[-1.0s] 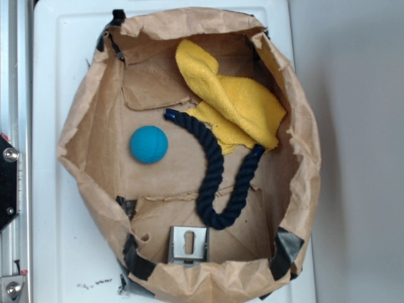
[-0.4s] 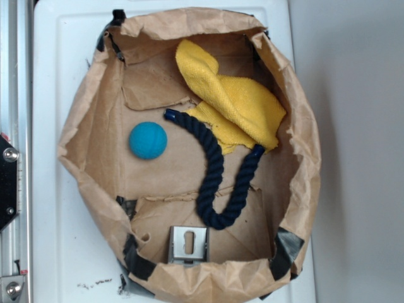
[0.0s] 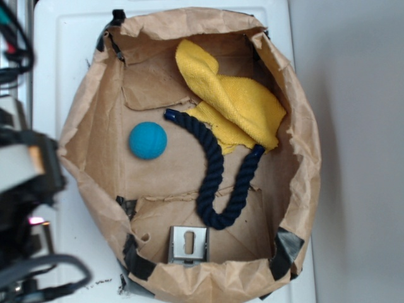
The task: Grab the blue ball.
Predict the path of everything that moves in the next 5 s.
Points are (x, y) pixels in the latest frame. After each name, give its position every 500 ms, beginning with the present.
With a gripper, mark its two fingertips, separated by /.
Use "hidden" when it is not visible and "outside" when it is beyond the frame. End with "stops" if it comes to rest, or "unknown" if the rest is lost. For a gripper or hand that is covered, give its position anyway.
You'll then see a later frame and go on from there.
blue ball: (148, 140) hidden hidden (148, 140) (148, 140) (148, 140) hidden (143, 149) (138, 140) (135, 129) (134, 123)
black robot gripper: (27, 126)/(48, 225) (123, 121)/(129, 210) (172, 110)/(166, 191) (183, 104)/(177, 177) (178, 101)/(172, 173) (177, 97)/(173, 164) (181, 105)/(176, 168) (173, 110)/(163, 174) (158, 104)/(149, 170) (122, 104)/(113, 178) (114, 103)/(106, 181)

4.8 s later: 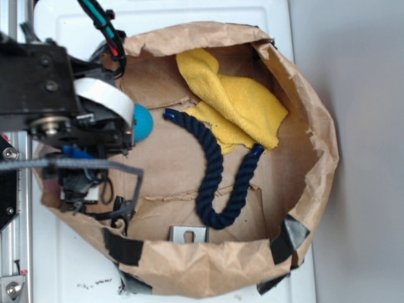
black robot gripper: (101, 104)/(92, 183) (125, 104)/(117, 179) (112, 112)/(105, 177) (104, 108)/(95, 172) (98, 105)/(91, 168) (109, 97)/(98, 167) (120, 92)/(109, 163) (131, 90)/(124, 158) (131, 93)/(127, 156) (130, 95)/(130, 155) (130, 98)/(133, 153)

